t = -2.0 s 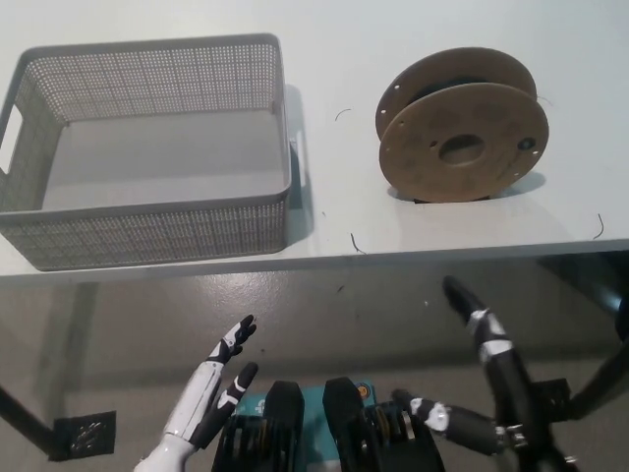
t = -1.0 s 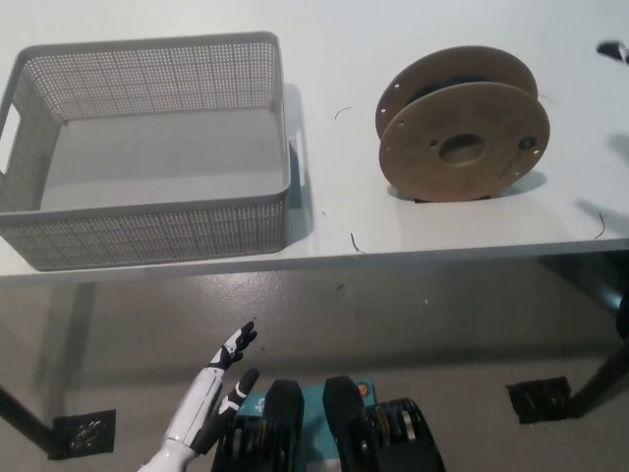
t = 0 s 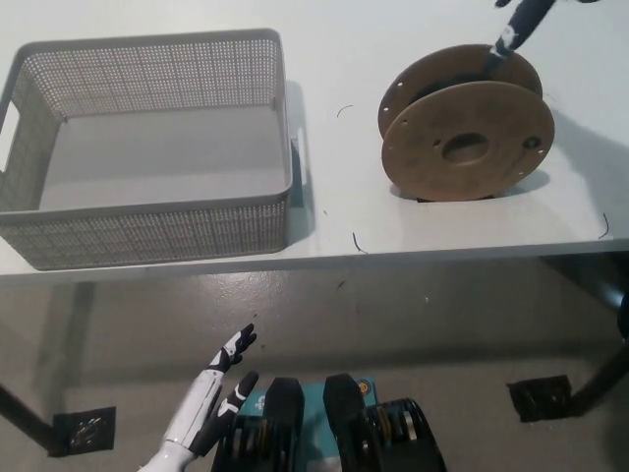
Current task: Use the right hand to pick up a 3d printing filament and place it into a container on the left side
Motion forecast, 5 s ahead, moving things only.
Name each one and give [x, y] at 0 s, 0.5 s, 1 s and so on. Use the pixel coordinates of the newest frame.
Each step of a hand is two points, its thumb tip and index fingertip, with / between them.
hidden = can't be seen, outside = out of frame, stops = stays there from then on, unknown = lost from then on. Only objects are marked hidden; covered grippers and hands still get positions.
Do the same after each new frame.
brown cardboard filament spool: [464, 124] [464, 124] [464, 124] [463, 125] [462, 126] [462, 122] [452, 117] [466, 109] [433, 104] [427, 64] [354, 31]
right robot hand: [486, 70]/[497, 4] [452, 29]/[447, 0] [464, 51]/[447, 0] [464, 118]/[434, 50] [462, 122]/[429, 55] [459, 118]/[436, 51] [433, 106]/[439, 43] [465, 74]/[501, 41] [463, 70]/[474, 82] [470, 36]/[461, 61] [408, 6]/[397, 26]

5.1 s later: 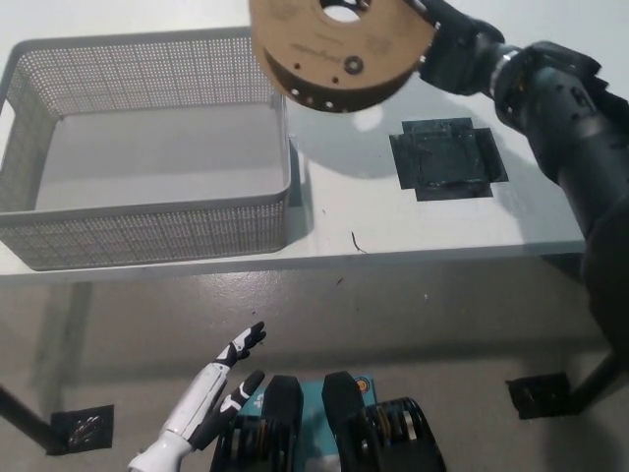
brown cardboard filament spool: [340, 25] [277, 24] [220, 31] [170, 33] [174, 52] [163, 75] [146, 100] [170, 120] [187, 124] [193, 130] [190, 128]
left robot hand: [260, 374]/[261, 324] [261, 376]/[263, 326] [263, 378]/[264, 327] [265, 379]/[266, 328] [268, 379]/[270, 327] [269, 378]/[272, 327] [270, 377]/[273, 325] stops
right robot hand: [395, 0]/[384, 19] [333, 0]/[323, 12] [271, 0]/[269, 11] [209, 0]/[221, 5] [180, 5]/[208, 4] [145, 24]/[185, 6] [122, 67]/[155, 17] [139, 110]/[147, 33] [153, 124]/[152, 42] [160, 135]/[155, 49] [154, 98]/[160, 24]

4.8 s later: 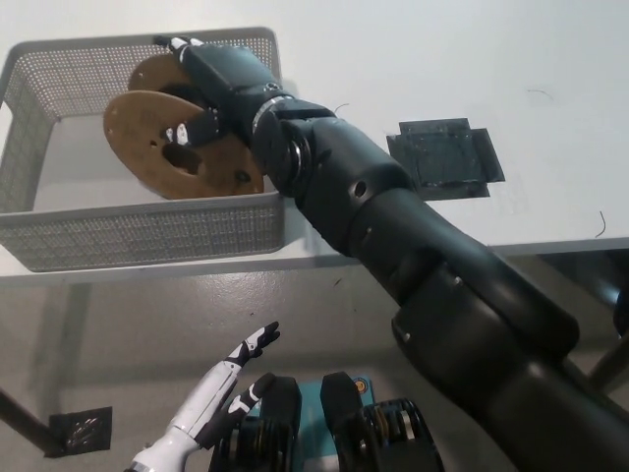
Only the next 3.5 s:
left robot hand: [271, 376]/[276, 324] [271, 377]/[276, 324] [271, 377]/[276, 324] [269, 380]/[274, 331] [268, 384]/[272, 338] [266, 387]/[269, 342] [259, 385]/[260, 340] [252, 382]/[251, 336]
right robot hand: [161, 135]/[155, 40] [143, 42]/[168, 0] outside outside [404, 50]/[447, 4] [437, 216]/[474, 89] [395, 366]/[438, 241] [359, 387]/[403, 289]

